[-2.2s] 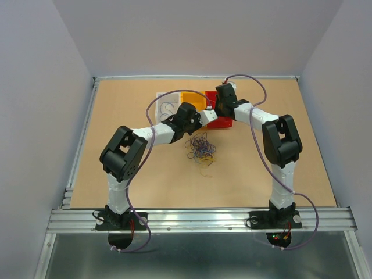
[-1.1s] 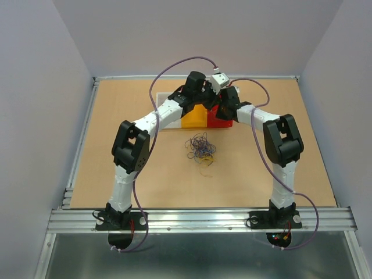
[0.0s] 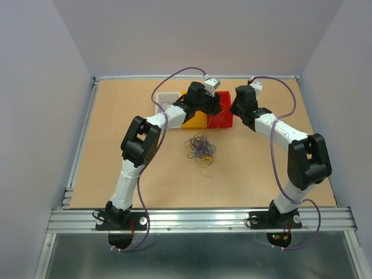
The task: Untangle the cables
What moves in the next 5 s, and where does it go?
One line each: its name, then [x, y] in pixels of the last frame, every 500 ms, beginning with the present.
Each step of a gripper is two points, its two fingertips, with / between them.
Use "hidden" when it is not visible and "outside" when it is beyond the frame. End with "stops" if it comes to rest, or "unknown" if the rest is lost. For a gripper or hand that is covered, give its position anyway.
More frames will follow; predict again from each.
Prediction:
red bin: [219, 109] [219, 109] [219, 109] [219, 110] [220, 112] [220, 112] [220, 112] [221, 112] [220, 114] [220, 115] [224, 115]
yellow cable: [217, 117] [216, 116] [216, 115] [216, 115] [217, 115] [218, 111] [219, 109] [218, 113] [218, 115] [219, 115] [223, 116]
robot's left gripper: [214, 106]/[221, 110] [208, 97]/[217, 101] [189, 97]/[201, 107] [186, 106]/[198, 115] [185, 105]/[197, 114] [186, 105]/[197, 114] [186, 105]/[197, 114] [186, 105]/[197, 114] [186, 105]/[198, 115] [181, 102]/[194, 112] [165, 95]/[181, 102]
robot's right gripper: [233, 106]/[236, 107] [231, 106]/[234, 107] [215, 112]/[225, 117] [214, 115]/[222, 120] [218, 118]/[218, 118] [215, 89]/[215, 89] [216, 96]/[216, 96] [220, 113]/[220, 113] [214, 122]/[214, 122] [219, 121]/[219, 121] [227, 120]/[230, 121]

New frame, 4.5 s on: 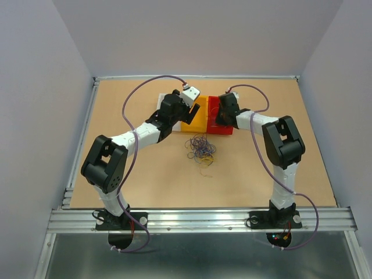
yellow cable: [219, 115] [223, 116] [226, 116] stops
robot's left gripper: [181, 102]/[194, 112] [165, 95]/[181, 102] [158, 95]/[174, 100] [164, 98]/[178, 104] [184, 121]/[193, 137] [185, 135]/[191, 149] [190, 134]/[195, 145] [193, 143]/[193, 143] [190, 130]/[196, 148] [183, 141]/[184, 160] [188, 135]/[184, 147]
robot's right gripper: [219, 121]/[219, 121] [227, 120]/[230, 121] [224, 117]/[236, 120] [211, 118]/[223, 119] [211, 128]/[223, 129] [217, 123]/[229, 125] [217, 123]/[229, 125] [214, 125]/[225, 125] [208, 127]/[219, 127] [211, 124]/[223, 123] [213, 124]/[225, 124]

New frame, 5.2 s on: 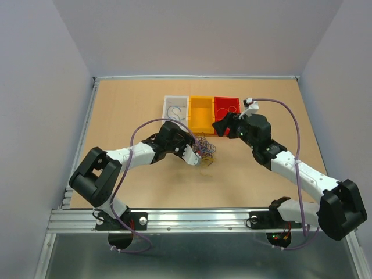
tangled cable bundle: [201, 150] [201, 150] [202, 151] [201, 151] [194, 151] [194, 155] [198, 159] [200, 160] [204, 165] stops
dark purple cable: [199, 146] [199, 146] [201, 147] [200, 134] [196, 134] [197, 144] [201, 147] [197, 125] [184, 69] [178, 76] [190, 80]
yellow cable: [206, 162] [206, 162] [207, 162] [204, 157] [195, 153] [196, 157] [201, 162] [203, 163] [208, 166] stops
robot's left gripper: [190, 135]/[186, 145] [191, 149]/[190, 149] [192, 147]/[192, 147] [204, 108]/[204, 108] [197, 98]/[197, 98] [206, 125]/[206, 125] [207, 126]/[207, 126] [209, 116]/[209, 116] [165, 9]/[165, 9] [174, 15]/[174, 15] [193, 33]/[193, 33]
robot's right gripper: [213, 123]/[225, 123] [214, 123]/[226, 123] [212, 124]/[223, 123] [196, 146]/[203, 146] [202, 129]/[212, 127] [211, 136]/[219, 126] [205, 144]/[211, 132] [191, 141]/[195, 137] [187, 146]/[187, 146] [191, 141]/[199, 139] [206, 131]/[217, 129]

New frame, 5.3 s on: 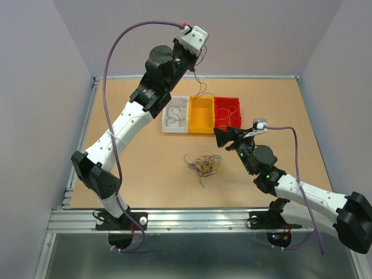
dark purple cable: [200, 80] [194, 96] [199, 81] [205, 82] [203, 94] [197, 101] [196, 105] [199, 113] [200, 120] stops
robot's left gripper: [198, 43]/[198, 43] [196, 61]/[196, 61] [198, 36]/[198, 36] [206, 39]/[206, 39] [199, 66]/[199, 66] [186, 68]/[186, 68] [190, 76]/[190, 76] [200, 90]/[200, 90] [202, 109]/[202, 109] [203, 113]/[203, 113] [196, 97]/[207, 105]
robot's right gripper: [215, 127]/[226, 126] [218, 128]/[229, 127] [217, 129]/[229, 128] [219, 128]/[231, 128] [220, 128]/[231, 127] [220, 128]/[231, 128] stops

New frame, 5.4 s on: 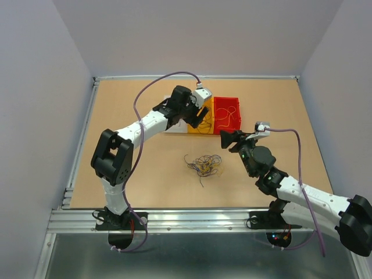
dark purple cable: [202, 121] [202, 121] [202, 116] [196, 116] stops
yellow cable: [209, 167] [209, 167] [209, 167] [209, 167] [209, 167] [209, 167] [209, 167] [209, 167] [211, 158] [217, 129] [227, 111]
robot's left gripper: [193, 112]/[202, 122] [196, 123]/[200, 126] [200, 111]/[200, 111] [197, 119]/[197, 120] [190, 105]/[199, 112] [183, 116]/[194, 133] [192, 149]/[190, 170] [205, 159]/[203, 170] [210, 155]/[210, 155] [226, 106]/[226, 106] [234, 87]/[234, 87]
robot's right gripper: [221, 130]/[233, 130] [221, 130]/[233, 130] [222, 129]/[234, 130] [221, 130]/[233, 130] [221, 130]/[234, 131] [220, 131]/[235, 132] [222, 130]/[237, 131] [222, 131]/[236, 132] [224, 129]/[238, 129] [217, 140]/[228, 129] [213, 140]/[225, 131]

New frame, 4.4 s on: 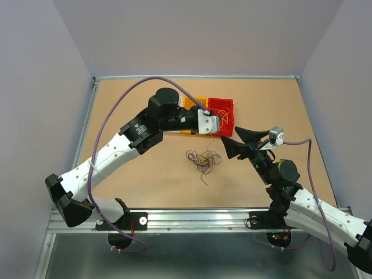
yellow cable: [214, 134] [224, 115] [235, 99] [229, 103] [223, 108] [221, 115] [217, 119] stops
robot's left gripper: [222, 118]/[222, 118] [232, 93]/[232, 93] [238, 73]/[238, 73] [227, 81]/[227, 81] [216, 99]/[216, 99] [222, 108]/[222, 108] [218, 122]/[219, 122] [218, 101]/[224, 108] [201, 124]/[208, 139] [202, 153]/[201, 167] [205, 153]/[205, 165]
robot's right gripper: [220, 136]/[232, 128] [212, 141]/[223, 131] [228, 129]/[242, 127] [250, 123]/[262, 126] [247, 124]/[260, 127] [246, 124]/[259, 128] [244, 125]/[258, 129] [245, 125]/[258, 128] [243, 126]/[256, 129] [241, 127]/[255, 130] [238, 128]/[252, 131]

